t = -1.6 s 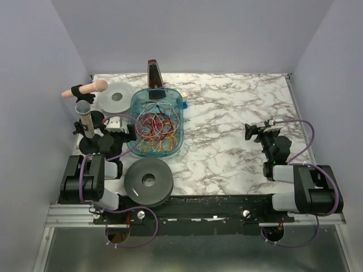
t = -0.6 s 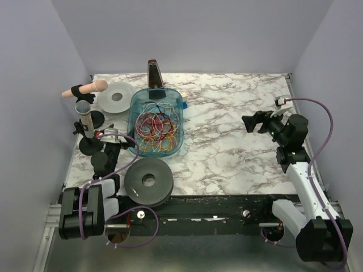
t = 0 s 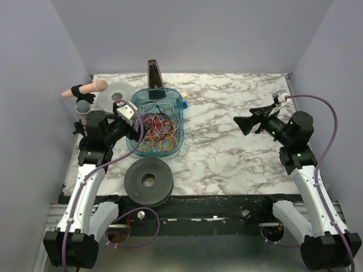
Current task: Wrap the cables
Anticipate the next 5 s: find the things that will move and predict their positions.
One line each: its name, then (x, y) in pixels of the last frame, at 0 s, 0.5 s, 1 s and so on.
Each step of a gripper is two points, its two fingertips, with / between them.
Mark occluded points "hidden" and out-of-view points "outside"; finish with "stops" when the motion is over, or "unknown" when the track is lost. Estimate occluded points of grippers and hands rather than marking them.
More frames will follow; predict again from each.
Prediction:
dark grey spool: (149, 182) (149, 182) (149, 182) (154, 184) (161, 186) (207, 145) (218, 130) stops
thin red cable: (155, 124) (155, 124) (155, 124) (154, 124) (152, 124) (152, 124) (152, 124) (152, 124) (152, 124) (152, 124) (149, 105)
robot's left gripper: (134, 112)/(151, 126) (132, 122)/(149, 131) (133, 115)/(151, 124) (136, 116)/(153, 125) (137, 116)/(154, 127) (138, 117)/(155, 128) (140, 120)/(157, 125) (141, 106)/(156, 113) (139, 101)/(148, 106) (143, 101)/(150, 105) (147, 100)/(147, 100)
robot's right gripper: (234, 118)/(249, 110) (190, 156)/(198, 152) (173, 172)/(177, 174) (167, 178)/(169, 180) (180, 182)/(180, 182) (227, 149)/(227, 149) (236, 134)/(238, 138) (245, 117)/(252, 122) (248, 114)/(257, 117) (247, 113)/(256, 115) (249, 111)/(258, 113)

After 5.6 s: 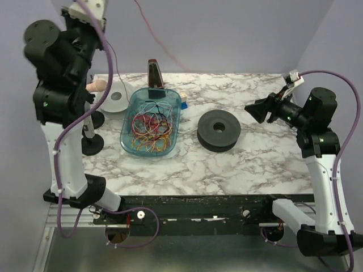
thin red cable: (136, 37) (121, 40) (113, 42) (127, 35) (141, 28) (161, 41) (171, 64) (171, 112) (179, 132) stops
robot's left gripper: (98, 11)/(98, 11) outside outside outside outside outside (107, 15)/(107, 15) (156, 67)/(156, 67) (166, 85)/(166, 85) (165, 84)/(165, 84) (161, 75)/(161, 75)
robot's right gripper: (246, 107)/(256, 101) (218, 106)/(225, 94) (131, 93)/(140, 76) (112, 109)/(117, 94) (140, 47)/(140, 47) outside (190, 39)/(190, 39) (192, 161)/(196, 148) (196, 138)/(201, 121) (174, 114)/(178, 107) (174, 113)/(174, 112)

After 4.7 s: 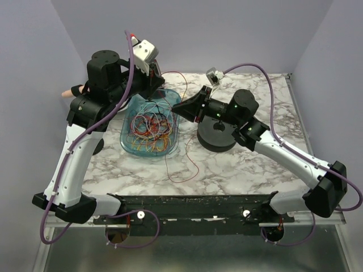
thin red cable: (179, 131) (179, 130) (186, 145) (186, 152) (186, 152) (184, 142) (183, 139) (183, 140) (182, 145) stops
robot's left gripper: (164, 80)/(164, 80) (161, 75)/(161, 75) (162, 124)/(165, 141) (198, 114)/(199, 137) (207, 123)/(207, 123) (190, 102)/(190, 102) (188, 94)/(188, 94) (187, 98)/(187, 98) (187, 106)/(188, 105) (182, 105)/(183, 103) (180, 109)/(185, 104)
robot's right gripper: (172, 109)/(174, 106) (179, 118)/(179, 118) (216, 114)/(216, 114) (212, 126)/(212, 126) (213, 132)/(219, 118) (200, 132)/(208, 115) (167, 116)/(169, 112) (173, 120)/(173, 120) (174, 138)/(174, 138) (179, 147)/(179, 147) (195, 150)/(195, 150)

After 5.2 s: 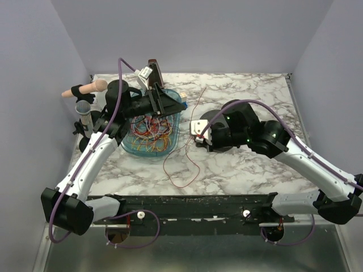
dark grey spool: (219, 130) (219, 130) (219, 130) (219, 130) (219, 130) (219, 130) (219, 130) (221, 127) (224, 123) (221, 118) (216, 119)
thin red cable: (185, 147) (182, 148) (181, 148) (181, 148) (181, 149) (181, 154) (181, 155) (181, 155) (181, 155) (185, 153) (186, 153)
robot's left gripper: (181, 109)/(186, 105) (184, 111)/(187, 107) (186, 108)/(188, 106) (184, 105)/(185, 104) (182, 103)/(182, 103) (171, 108)/(171, 108) (161, 114)/(161, 114) (161, 114)/(161, 114) (162, 114)/(162, 114) (161, 113)/(161, 113) (189, 116)/(189, 116)
robot's right gripper: (196, 145)/(196, 145) (195, 144)/(195, 144) (194, 146)/(194, 146) (194, 148)/(194, 148) (195, 149)/(195, 149) (199, 143)/(208, 127) (200, 146)/(211, 129) (208, 144)/(216, 131) (214, 137)/(218, 130) (228, 115)/(228, 115) (228, 120)/(228, 120)

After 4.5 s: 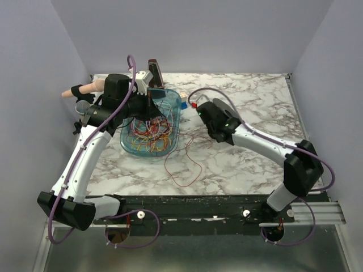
dark grey spool: (221, 118) (217, 119) (212, 121) (209, 122) (209, 120) (210, 119) (210, 117) (210, 114) (212, 110) (211, 106) (210, 102)
robot's left gripper: (161, 113)/(161, 113) (187, 116)/(187, 116) (202, 118)/(202, 118) (201, 118)/(201, 118) (202, 119)/(202, 119) (202, 119)/(202, 119) (203, 116)/(203, 116) stops
robot's right gripper: (227, 116)/(227, 116) (228, 119)/(228, 119) (223, 124)/(223, 124) (216, 122)/(220, 124) (212, 116)/(220, 121) (212, 111)/(227, 116) (200, 102)/(212, 103) (198, 102)/(205, 104) (216, 86)/(230, 89) (215, 100)/(225, 101) (217, 105)/(218, 106)

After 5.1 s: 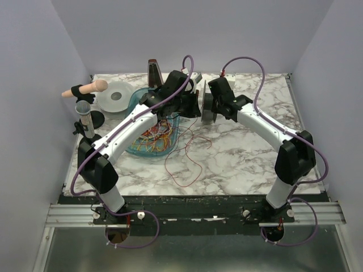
dark grey spool: (210, 102) (207, 108) (204, 115) (203, 117) (203, 116) (203, 115) (202, 113) (202, 111) (202, 107) (203, 106) (206, 112)
robot's left gripper: (201, 115)/(201, 115) (202, 116)/(202, 116) (204, 118)/(204, 118) (200, 117)/(200, 117) (199, 115)/(199, 115) (198, 115)/(198, 115) (199, 115)/(199, 115) (198, 116)/(201, 116) (186, 92)/(199, 95) (189, 95)/(201, 97) (196, 103)/(196, 103)
robot's right gripper: (218, 107)/(218, 107) (218, 121)/(218, 121) (215, 124)/(216, 124) (210, 122)/(213, 123) (208, 118)/(215, 120) (206, 103)/(219, 104) (196, 102)/(202, 103) (198, 104)/(198, 104) (215, 116)/(215, 116) (217, 123)/(217, 123) (207, 116)/(207, 116)

